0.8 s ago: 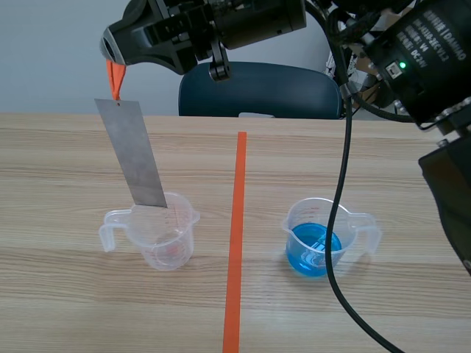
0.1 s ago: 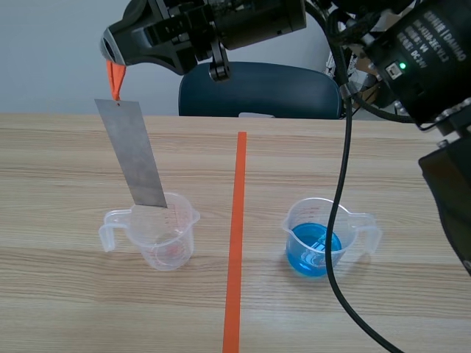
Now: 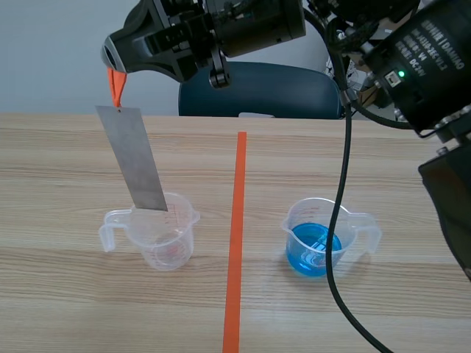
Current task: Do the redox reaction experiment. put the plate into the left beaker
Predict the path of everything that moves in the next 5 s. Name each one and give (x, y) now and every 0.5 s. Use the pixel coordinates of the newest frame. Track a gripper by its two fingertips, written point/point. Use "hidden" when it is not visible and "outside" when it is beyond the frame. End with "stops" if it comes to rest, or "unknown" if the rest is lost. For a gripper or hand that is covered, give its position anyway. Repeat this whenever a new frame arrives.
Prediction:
metal plate with orange loop: (135, 156) (134, 157) (137, 162) (143, 168) (151, 175) (153, 184) (152, 196) (152, 200) (151, 209) (157, 207) (163, 205)
robot's right gripper: (105, 47)/(107, 47) (106, 50)/(107, 49) (114, 67)/(115, 67) (116, 69)/(118, 69) (130, 85)/(131, 85) (135, 96)/(137, 96) (136, 115)/(137, 115) (137, 121)/(138, 121) (132, 133)/(136, 131) (116, 143)/(168, 124) (116, 143)/(168, 124)

